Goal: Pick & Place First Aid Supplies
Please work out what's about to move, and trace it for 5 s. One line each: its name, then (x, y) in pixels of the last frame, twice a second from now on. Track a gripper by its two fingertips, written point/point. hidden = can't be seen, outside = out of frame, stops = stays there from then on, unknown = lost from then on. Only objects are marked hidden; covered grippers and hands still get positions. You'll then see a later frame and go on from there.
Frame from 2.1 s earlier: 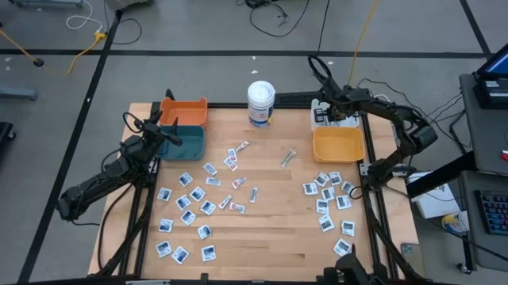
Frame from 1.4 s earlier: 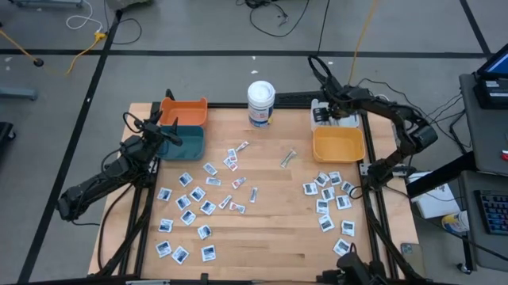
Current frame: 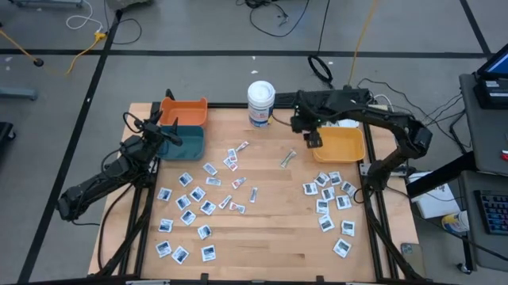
slim white ointment packet: (288, 159) (288, 159) (288, 159) hidden hidden hidden hidden (327, 116) (336, 116) stops
robot's right gripper: (303, 131)/(302, 119) (293, 150)/(289, 139) (289, 160)/(283, 150) (286, 159)/(285, 158) (285, 154)/(285, 154) (285, 147)/(286, 147) (298, 131)/(298, 130) (326, 107)/(327, 107) (336, 109)/(336, 109) (334, 113)/(336, 113) (326, 108)/(337, 108)

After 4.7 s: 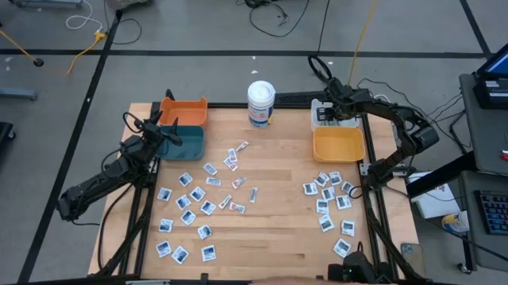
robot's right gripper: (331, 113)/(338, 112) (328, 110)/(339, 110) (333, 122)/(344, 123) (324, 134)/(335, 131) (318, 163)/(328, 158) (321, 193)/(332, 187) (325, 217)/(336, 211) (327, 217)/(337, 211) (323, 222)/(331, 217) (328, 219)/(328, 218) (325, 221)/(325, 221)

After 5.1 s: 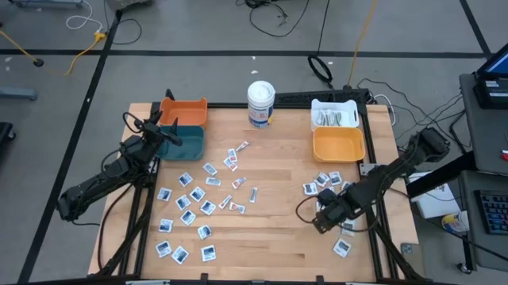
robot's right gripper: (326, 219)/(326, 219) (333, 193)/(333, 193) (336, 166)/(337, 166) (349, 143)/(350, 143) (350, 144)/(350, 144) (348, 146)/(350, 146) (338, 151)/(348, 151) (336, 147)/(345, 148) (329, 157)/(338, 156) (330, 189)/(338, 185) (340, 225)/(346, 219)

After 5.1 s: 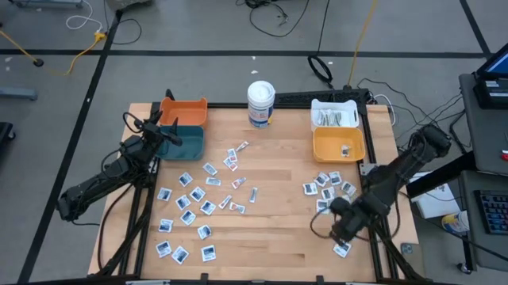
square wipe packet: (342, 248) hidden hidden hidden hidden hidden hidden hidden (336, 148) stops
robot's right gripper: (341, 233)/(347, 226) (340, 251)/(345, 243) (337, 251)/(341, 244) (336, 250)/(336, 249) (325, 245)/(325, 244) (308, 223)/(308, 223) (314, 182)/(314, 182) (326, 149)/(326, 149) (341, 142)/(342, 142) (337, 145)/(340, 144) (335, 142)/(345, 143)

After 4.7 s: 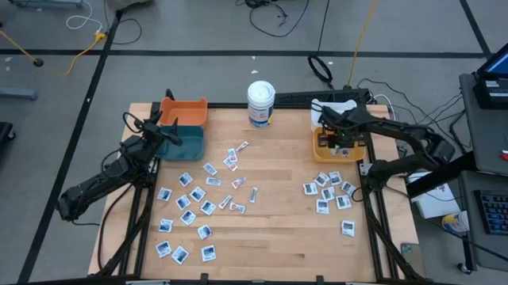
square wipe packet: (348, 228) (348, 228) (348, 228) (348, 228) (348, 228) hidden hidden hidden hidden hidden (333, 148)
robot's right gripper: (336, 143)/(343, 142) (338, 144)/(349, 145) (330, 158)/(341, 159) (334, 200)/(345, 198) (339, 221)/(350, 219) (337, 228)/(347, 225) (338, 229)/(343, 229) (341, 232)/(341, 232) (346, 215)/(346, 215) (330, 166)/(330, 166) (341, 144)/(341, 144)

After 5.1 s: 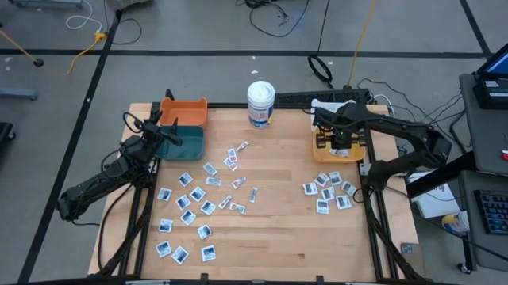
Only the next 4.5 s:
robot's right gripper: (340, 145)/(340, 145) (327, 144)/(328, 144) (324, 146)/(333, 145) (328, 151)/(336, 152) (327, 155)/(335, 154) (324, 175)/(331, 172) (319, 199)/(326, 195) (316, 209)/(323, 204) (318, 208)/(321, 206) (323, 202)/(324, 201)

